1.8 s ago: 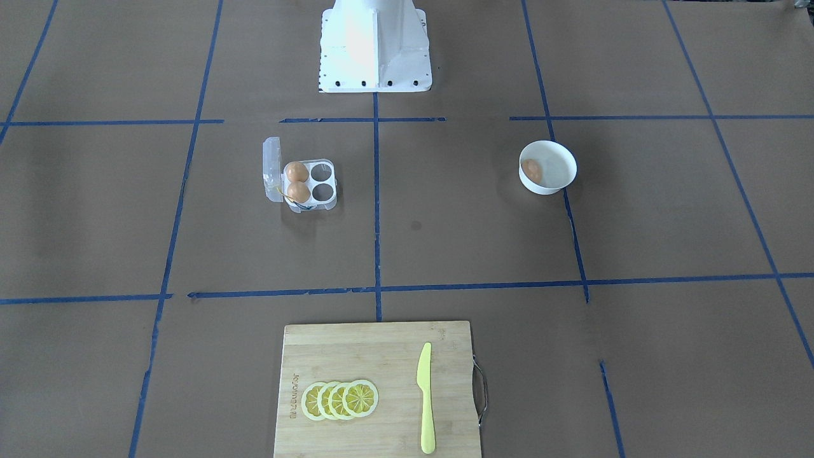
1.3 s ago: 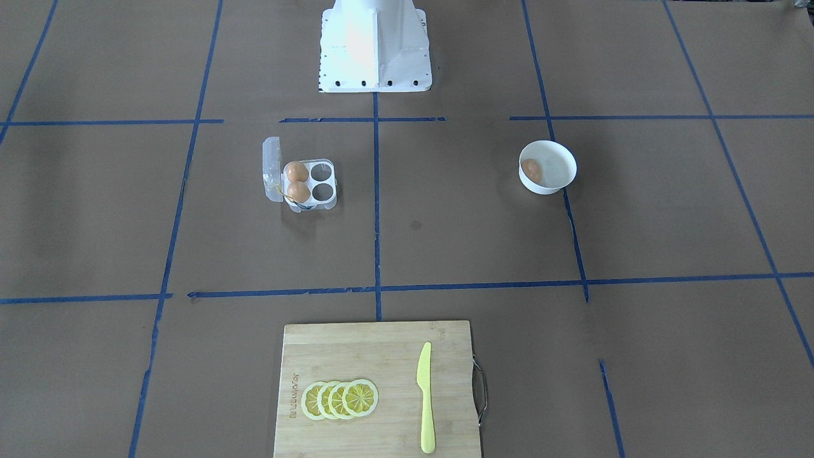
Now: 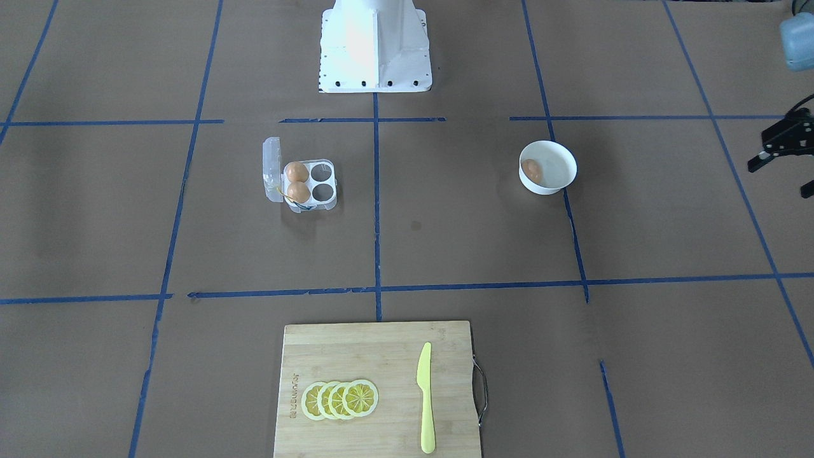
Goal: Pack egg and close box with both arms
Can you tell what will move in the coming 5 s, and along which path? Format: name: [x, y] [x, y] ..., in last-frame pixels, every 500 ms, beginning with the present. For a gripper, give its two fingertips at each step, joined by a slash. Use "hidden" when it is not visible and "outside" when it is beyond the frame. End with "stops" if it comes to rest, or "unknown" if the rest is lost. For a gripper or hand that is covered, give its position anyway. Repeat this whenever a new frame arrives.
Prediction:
robot's left gripper: [803, 192]/[753, 168] [669, 173]/[627, 158] [594, 161]/[559, 157] [574, 167]/[549, 165] [561, 163]/[538, 161] [554, 170]/[531, 168] [552, 172]/[530, 170] [547, 173]/[525, 170] [545, 173]/[524, 170] [542, 171]/[524, 168] [560, 171]/[541, 167]

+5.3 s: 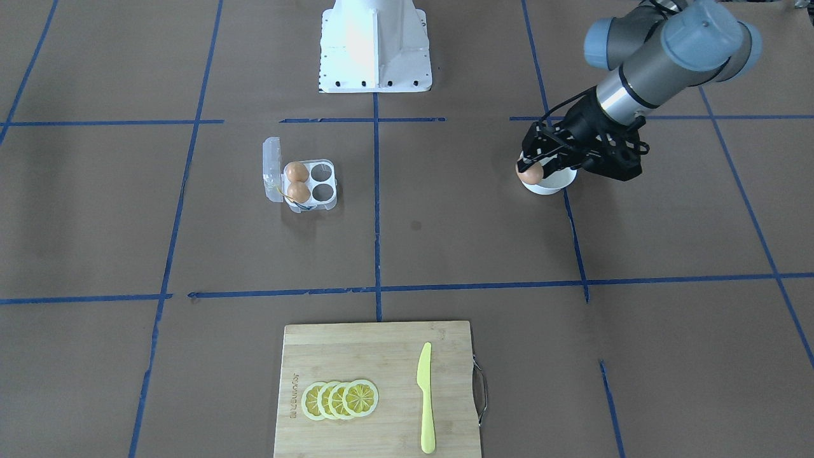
brown egg: [532, 173] [382, 156] [349, 159] [331, 165] [320, 169] stops
robot's left gripper: [541, 175]/[521, 170] [392, 161]/[371, 154] [330, 163]/[308, 155] [326, 167]/[303, 158] [338, 171]/[297, 154] [419, 190]/[375, 169] [486, 209]/[441, 186] [502, 217]/[457, 194] [552, 231]/[506, 207] [693, 263]/[641, 239] outside
robot's right gripper: outside outside outside outside outside [38, 182]/outside [226, 174]/[186, 182] [341, 154]/[299, 159] [317, 150]/[271, 154] [135, 208]/[82, 214] outside

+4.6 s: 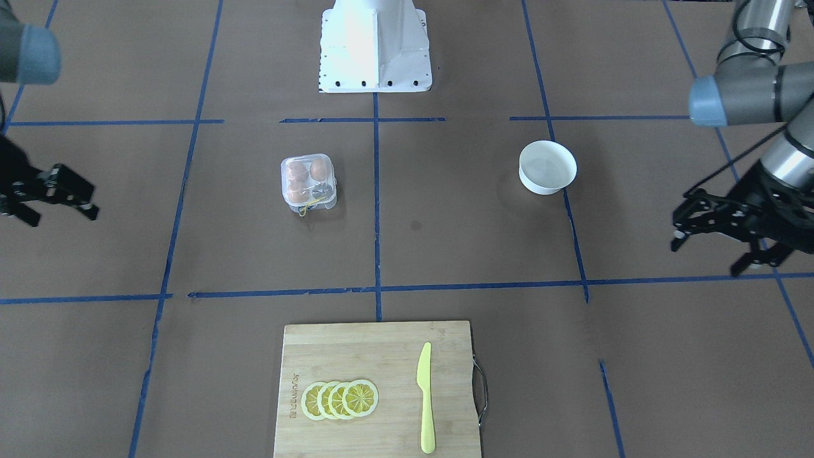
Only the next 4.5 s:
robot's left gripper: [729, 272]/[674, 249] outside outside outside outside outside outside outside outside outside/[792, 205]
robot's right gripper: [96, 219]/[42, 226] outside outside outside outside outside outside outside outside outside

